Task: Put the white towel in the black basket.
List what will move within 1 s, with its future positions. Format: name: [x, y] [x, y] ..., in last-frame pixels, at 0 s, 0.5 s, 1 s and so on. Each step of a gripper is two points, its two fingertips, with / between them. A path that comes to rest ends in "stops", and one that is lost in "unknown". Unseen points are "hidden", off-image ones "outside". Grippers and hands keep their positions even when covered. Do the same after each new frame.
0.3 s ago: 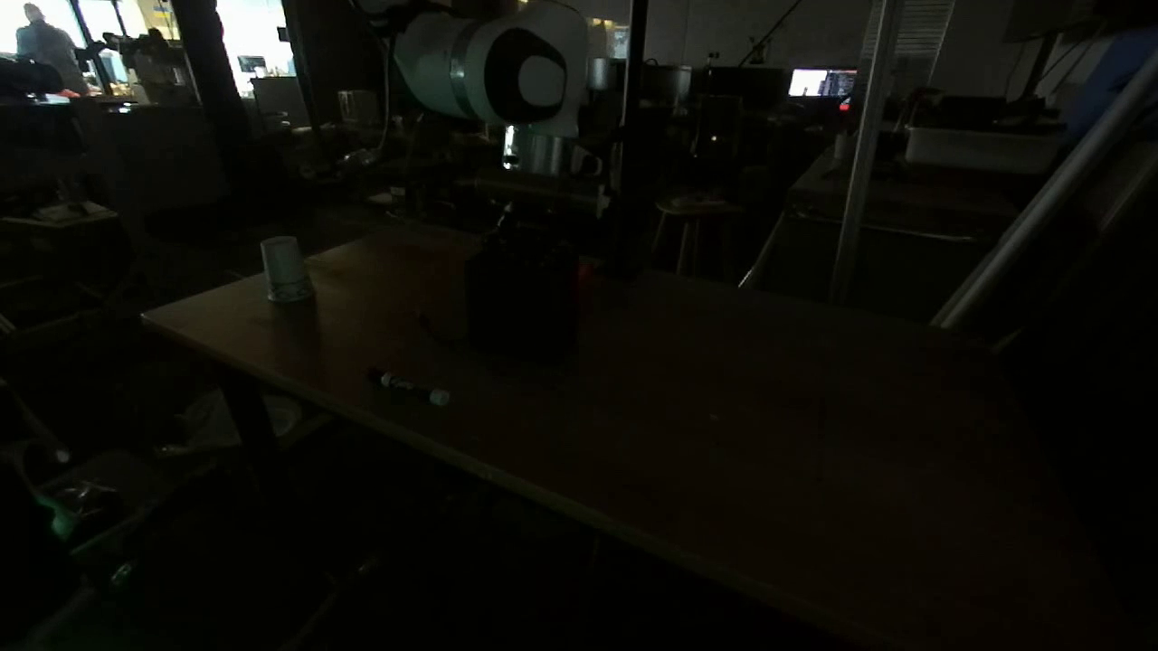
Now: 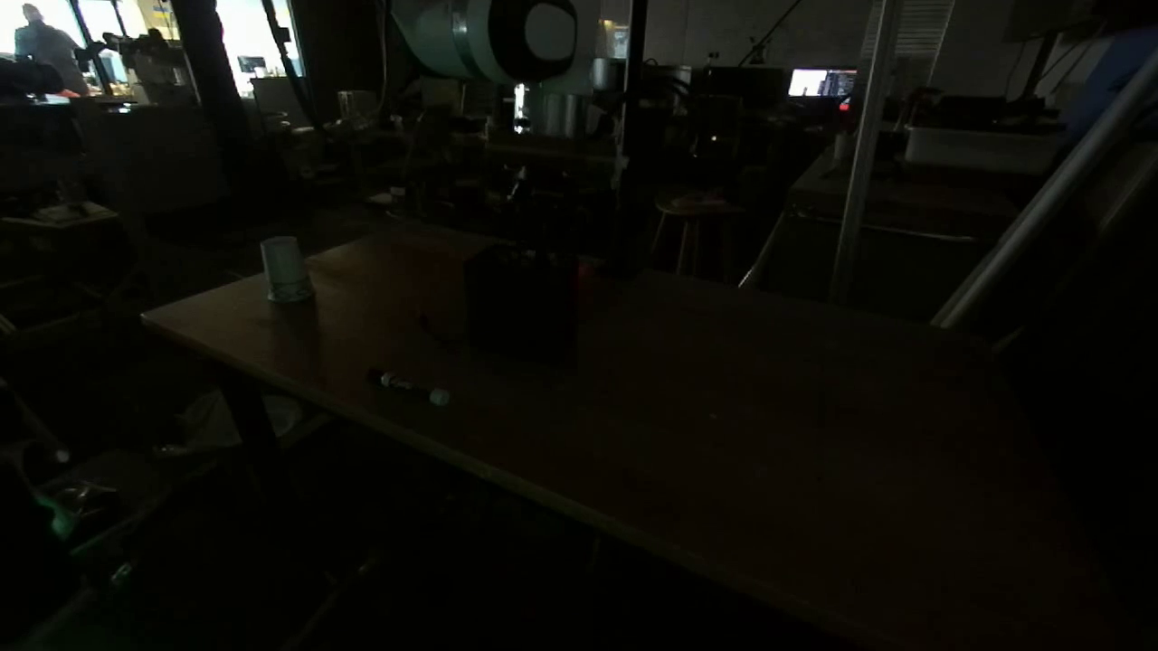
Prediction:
gripper: [543, 279]/[543, 279] [558, 223]/[550, 222] [560, 222]/[541, 220]

